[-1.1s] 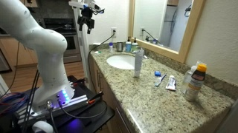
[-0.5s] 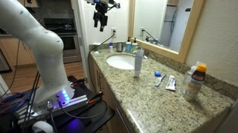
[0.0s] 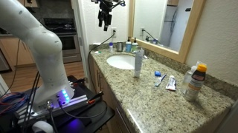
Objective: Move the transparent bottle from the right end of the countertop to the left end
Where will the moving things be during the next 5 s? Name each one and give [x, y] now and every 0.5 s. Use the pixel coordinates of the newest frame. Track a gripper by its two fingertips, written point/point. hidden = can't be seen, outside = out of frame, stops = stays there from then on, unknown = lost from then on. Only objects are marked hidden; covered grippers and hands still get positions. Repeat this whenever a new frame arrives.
transparent bottle: [188, 80] [188, 80] [188, 80] [188, 80] [188, 80] [188, 80] [188, 80] [188, 80] [188, 80] [188, 80] [191, 71]
gripper: [106, 31]/[101, 27] [129, 36]/[126, 31] [139, 37]/[138, 33] [164, 43]/[164, 38] [173, 57]/[177, 51] [180, 62]/[186, 57] [184, 70]/[196, 65] [187, 71]/[201, 67] [184, 76]/[199, 73] [185, 78]/[196, 76] [188, 75]/[197, 72]

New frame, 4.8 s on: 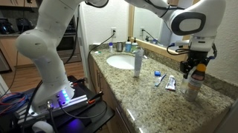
transparent bottle: [188, 80] [193, 56] [178, 23] [152, 27] [142, 29] [126, 34] [112, 32] [107, 36] [101, 40] [100, 44] [102, 45]
gripper: [186, 78]/[195, 76] [192, 55]/[200, 51] [177, 19]/[183, 15] [155, 23]/[158, 20] [142, 25]/[144, 22] [126, 30]/[126, 28] [113, 29]/[113, 27] [101, 35]/[100, 33] [100, 36]/[98, 34] [101, 42]/[100, 40] [102, 43]/[100, 41]

